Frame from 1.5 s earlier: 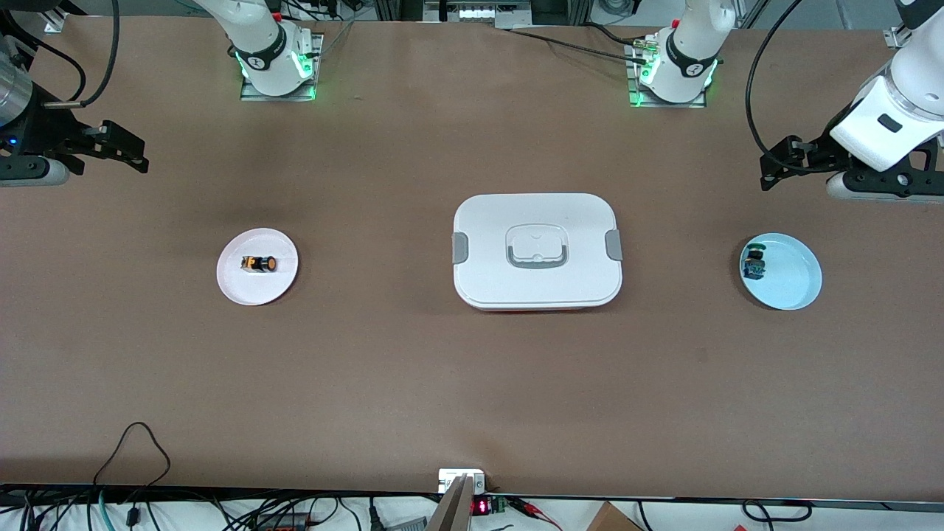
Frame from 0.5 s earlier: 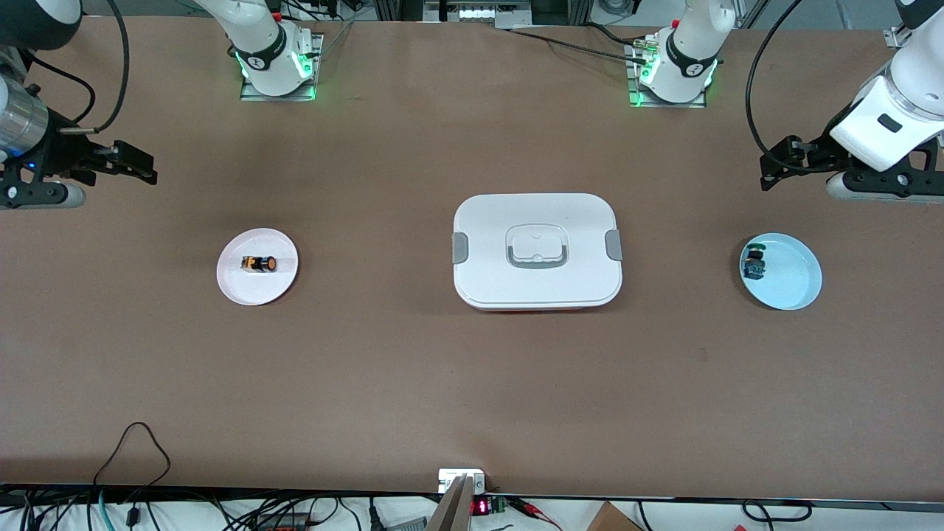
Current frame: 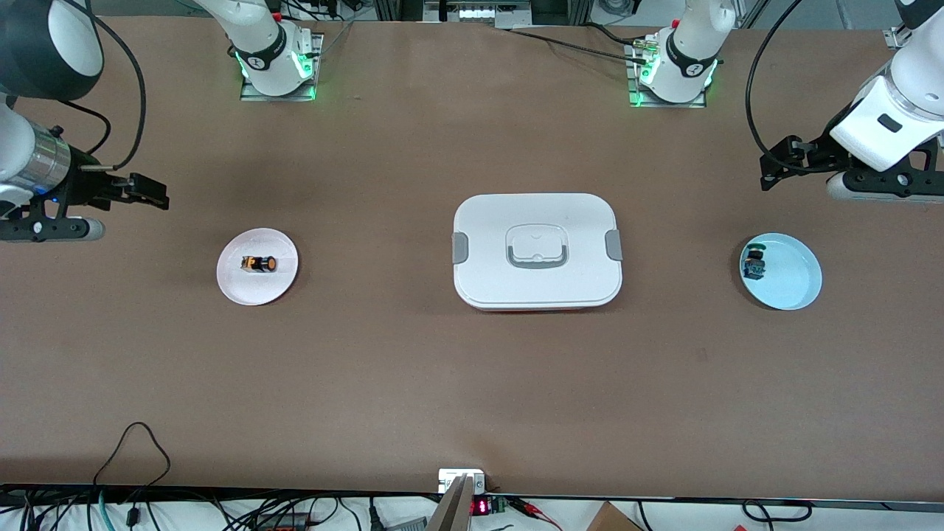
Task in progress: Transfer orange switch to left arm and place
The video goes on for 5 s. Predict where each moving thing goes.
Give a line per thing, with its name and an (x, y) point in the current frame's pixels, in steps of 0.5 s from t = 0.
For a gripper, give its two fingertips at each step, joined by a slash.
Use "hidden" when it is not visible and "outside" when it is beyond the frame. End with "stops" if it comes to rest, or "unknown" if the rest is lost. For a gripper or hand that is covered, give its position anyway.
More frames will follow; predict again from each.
robot's right gripper: (110, 205)/(164, 204) (127, 227)/(178, 226) (157, 249)/(204, 248) (190, 257)/(232, 257) (212, 257)/(251, 257) (221, 259)/(259, 259) (230, 264)/(267, 263) (235, 265)/(272, 264) (237, 265)/(274, 264) stops

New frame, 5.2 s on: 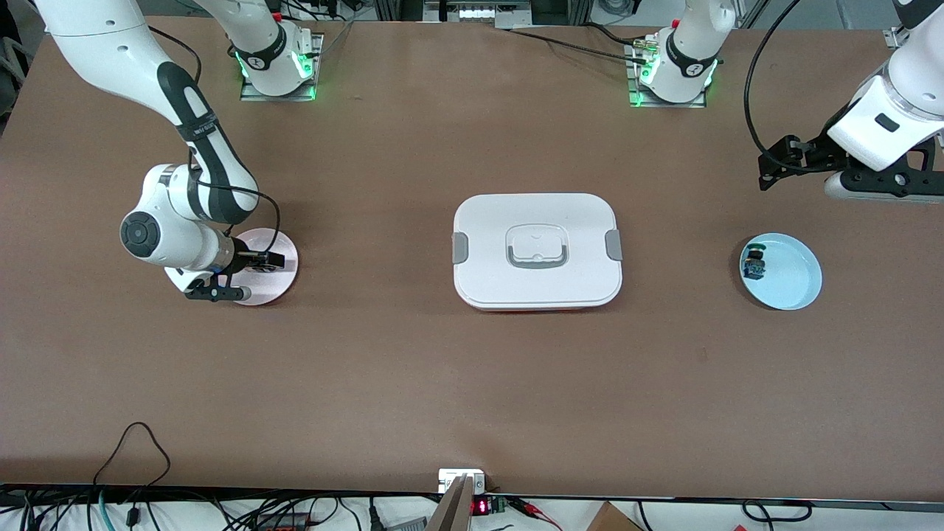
orange and black switch: (260, 264) (262, 263) (256, 261) (244, 259) (242, 256) (278, 247) (330, 229) (383, 206) (429, 191) (465, 182) (485, 177)
robot's left gripper: (763, 185)/(823, 188) (763, 185)/(823, 188) (763, 185)/(823, 188) (763, 185)/(823, 188) (763, 185)/(823, 188) (762, 176)/(821, 179) (744, 162)/(799, 167) (699, 136)/(740, 147) (643, 153)/(659, 167) (563, 195)/(561, 208) (521, 188)/(519, 203)
robot's right gripper: (244, 263)/(279, 264) (251, 264)/(277, 263) (248, 264)/(274, 260) (224, 267)/(254, 261) (226, 268)/(256, 253) (273, 261)/(296, 233) (330, 248)/(342, 210) (391, 223)/(394, 181) (443, 210)/(440, 167) (479, 204)/(477, 159) (500, 197)/(499, 151)

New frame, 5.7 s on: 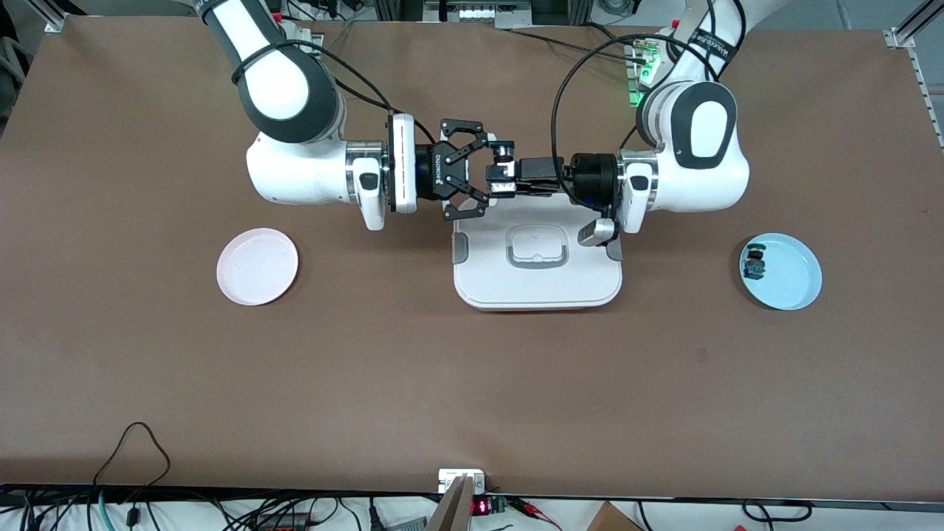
orange and black switch: (503, 171) (505, 170) (507, 170) (531, 181) (578, 201) (668, 213) hidden hidden hidden hidden (785, 286)
robot's left gripper: (490, 174)/(490, 183) (489, 177)/(489, 182) (492, 177)/(492, 182) (512, 187)/(513, 193) (558, 205)/(565, 213) (652, 220)/(663, 230) (739, 231)/(751, 243) (783, 253)/(791, 267) (798, 269)/(802, 282) (786, 273)/(789, 286) (783, 270)/(787, 289)
robot's right gripper: (514, 192)/(513, 147) (515, 194)/(514, 149) (509, 203)/(509, 144) (468, 231)/(473, 171) (390, 250)/(394, 197) (371, 245)/(375, 195) (344, 238)/(358, 199) (290, 231)/(324, 209) (208, 231)/(255, 215) (138, 230)/(191, 224) (98, 215)/(151, 215)

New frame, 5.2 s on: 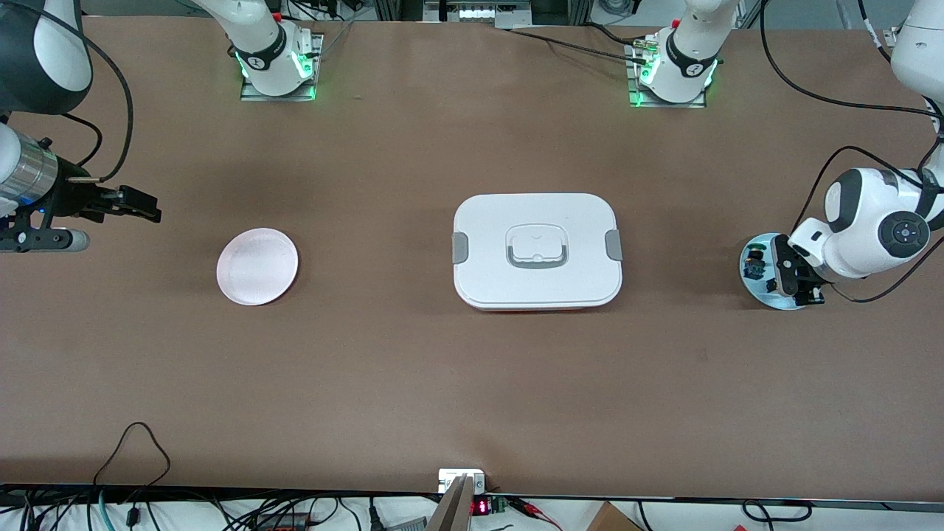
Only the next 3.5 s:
robot's left gripper: (784, 265)/(789, 293) (789, 263)/(795, 301) (806, 240)/(820, 282) (798, 213)/(829, 251) (767, 203)/(822, 217) (802, 221)/(864, 218) (806, 207)/(867, 206) (805, 203)/(866, 203)
robot's right gripper: (103, 217)/(155, 217) (85, 208)/(140, 208) (88, 208)/(143, 208) (89, 208)/(145, 207) (87, 208)/(143, 206) (77, 206)/(135, 204) (77, 203)/(135, 201) (79, 197)/(137, 196)

